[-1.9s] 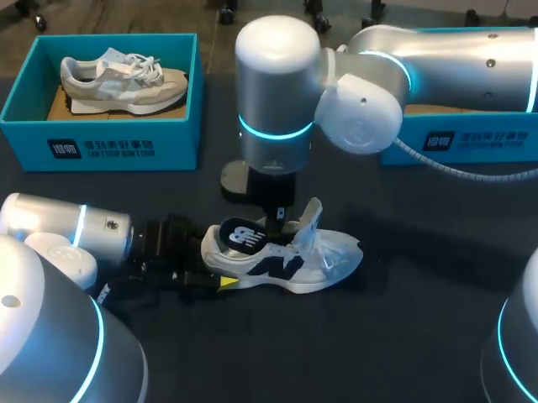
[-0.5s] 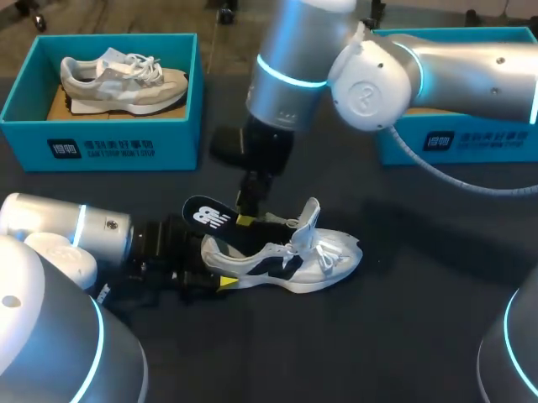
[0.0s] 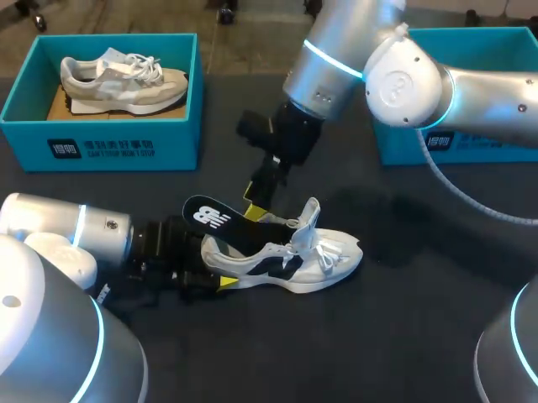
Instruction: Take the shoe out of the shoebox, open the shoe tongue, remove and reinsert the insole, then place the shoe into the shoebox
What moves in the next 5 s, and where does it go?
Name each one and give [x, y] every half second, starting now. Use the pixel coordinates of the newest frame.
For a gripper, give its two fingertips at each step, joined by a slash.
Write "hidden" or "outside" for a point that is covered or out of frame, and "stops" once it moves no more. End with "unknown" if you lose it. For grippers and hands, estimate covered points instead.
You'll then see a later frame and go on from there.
black and blue insole: [250, 233] [250, 233] [250, 233] [250, 233] [244, 223] [234, 206] [228, 175] [226, 136] [227, 129] [243, 112] [264, 89]
robot's right gripper: [250, 220]/[249, 202] [244, 224]/[244, 212] [241, 228]/[240, 216] [234, 232]/[232, 223] [228, 230]/[228, 230] [212, 200]/[211, 199] [205, 159]/[205, 158] [204, 115]/[204, 113] [209, 117]/[209, 116] [224, 97]/[223, 96] [257, 48]/[257, 47]

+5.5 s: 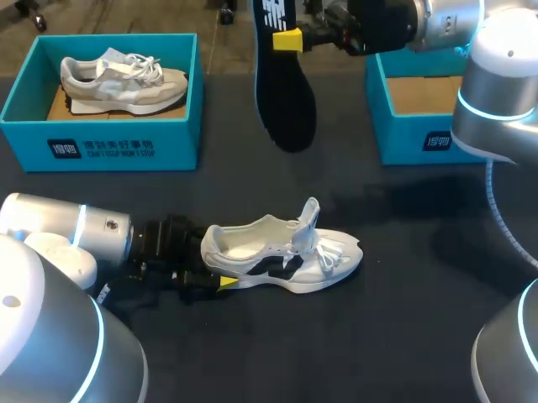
black and blue insole: [284, 67] [294, 62] [304, 57] [310, 64] [311, 88] [312, 113] [312, 133] [312, 144] stops
robot's left gripper: [236, 246]/[236, 279] [236, 246]/[236, 279] [236, 246]/[236, 279] [236, 246]/[236, 279] [236, 246]/[236, 279] [236, 246]/[236, 279] [236, 246]/[236, 279] [236, 246]/[236, 279] [222, 240]/[221, 278] [203, 236]/[200, 274] [196, 220]/[189, 258]
robot's right gripper: [273, 42]/[272, 42] [282, 30]/[282, 30] [295, 24]/[295, 24] [301, 9]/[301, 9] [300, 38]/[300, 38] [300, 76]/[300, 77] [300, 97]/[300, 97] [300, 105]/[301, 105] stops

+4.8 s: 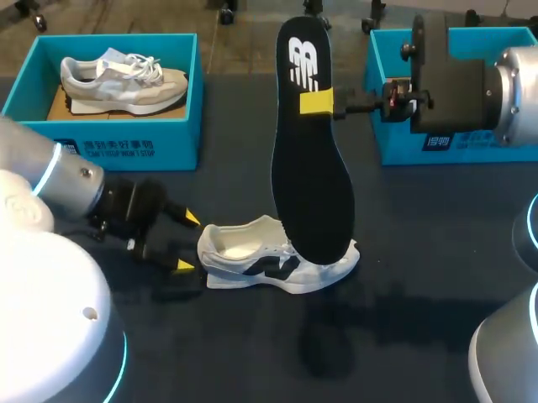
white sneaker with black logo: [278, 256] [278, 256] [278, 256] [278, 256] [278, 256] [278, 256] [278, 256] [278, 256] [278, 256] [270, 242] [266, 225]
robot's left gripper: [196, 229]/[191, 266] [195, 218]/[188, 256] [210, 211]/[202, 246] [229, 206]/[221, 238] [230, 205]/[225, 238] [238, 202]/[234, 236] [258, 205]/[256, 236] [269, 219]/[267, 240] [266, 239]/[266, 241] [261, 227]/[260, 227] [265, 213]/[264, 213]

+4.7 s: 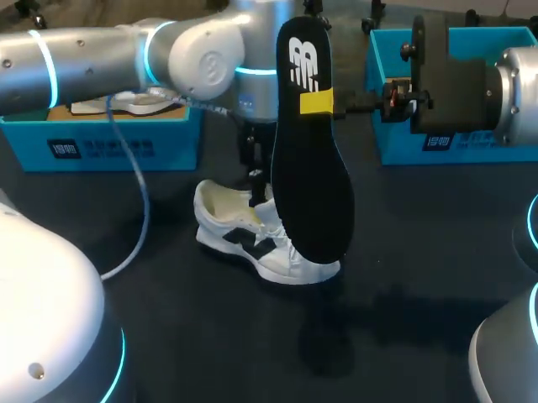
white sneaker with black logo: [266, 234] [266, 218] [273, 221] [280, 224] [287, 231] [290, 243] [290, 248] stops
black and blue insole: [312, 145] [312, 145] [312, 145] [312, 145] [312, 145] [312, 145] [312, 145] [320, 137] [353, 128] [399, 122] [390, 140]
robot's left gripper: [262, 220]/[261, 220] [266, 205]/[266, 205] [267, 206]/[267, 206] [280, 207]/[280, 207] [299, 217]/[299, 217] [301, 236]/[301, 236] [322, 222]/[296, 220] [335, 191]/[291, 195] [324, 157]/[278, 165] [304, 116]/[257, 128] [292, 91]/[247, 108]
robot's right gripper: [300, 106]/[301, 106] [300, 106]/[301, 106] [300, 106]/[301, 106] [300, 106]/[301, 106] [300, 106]/[301, 106] [300, 106]/[301, 106] [300, 106]/[301, 106] [307, 98]/[307, 98] [354, 74]/[354, 75] [410, 78]/[410, 79] [401, 102]/[401, 104]

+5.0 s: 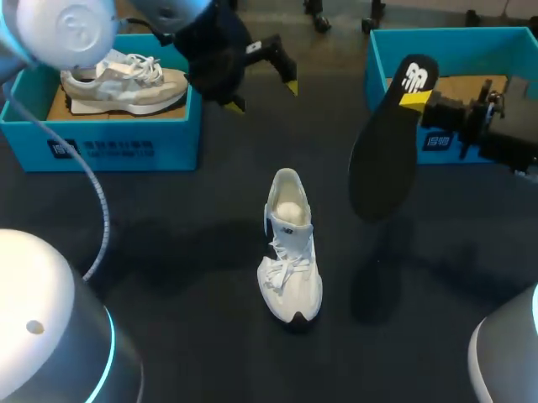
black and blue insole: [390, 140] [368, 142] [360, 133] [342, 120] [316, 104] [301, 107] [292, 110] [292, 112] [284, 119] [273, 126] [270, 127]
robot's left gripper: [292, 91]/[247, 108] [285, 81]/[246, 102] [267, 82]/[241, 109] [260, 80]/[249, 116] [256, 76]/[250, 112] [263, 93]/[264, 128] [284, 95]/[285, 111] [293, 103]/[293, 105] [287, 110]/[287, 111] [273, 117]/[273, 118] [272, 118]/[272, 119]
robot's right gripper: [401, 102]/[401, 104] [376, 105]/[376, 106] [370, 100]/[370, 101] [354, 81]/[354, 82] [324, 68]/[324, 70] [301, 71]/[301, 72] [291, 74]/[291, 75] [287, 75]/[287, 76] [299, 84]/[305, 116] [337, 95]/[341, 130] [372, 91]/[372, 125]

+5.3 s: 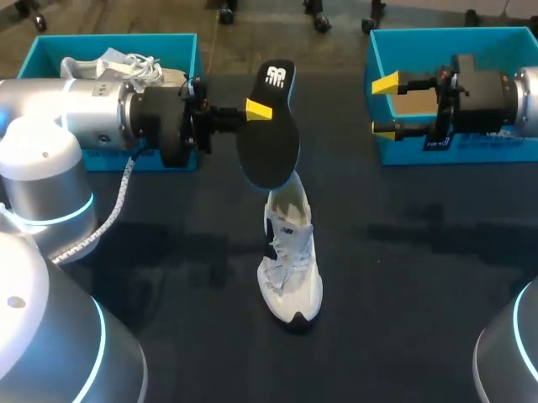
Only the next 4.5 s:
black and blue insole: [269, 127] [270, 127] [276, 120] [279, 115] [279, 115] [283, 128] [290, 145] [301, 149] [308, 151] [312, 146]
robot's left gripper: [271, 117]/[271, 118] [272, 117]/[272, 119] [274, 124]/[274, 125] [281, 122]/[281, 124] [280, 120]/[280, 121] [281, 126]/[281, 126] [291, 134]/[291, 134] [302, 135]/[302, 134] [309, 136]/[309, 135] [313, 129]/[313, 128]
robot's right gripper: [372, 92]/[373, 127] [373, 92]/[373, 127] [373, 92]/[373, 127] [372, 92]/[373, 127] [372, 92]/[373, 126] [371, 94]/[372, 128] [355, 89]/[369, 124] [341, 79]/[367, 117] [327, 75]/[367, 108] [313, 74]/[363, 97]

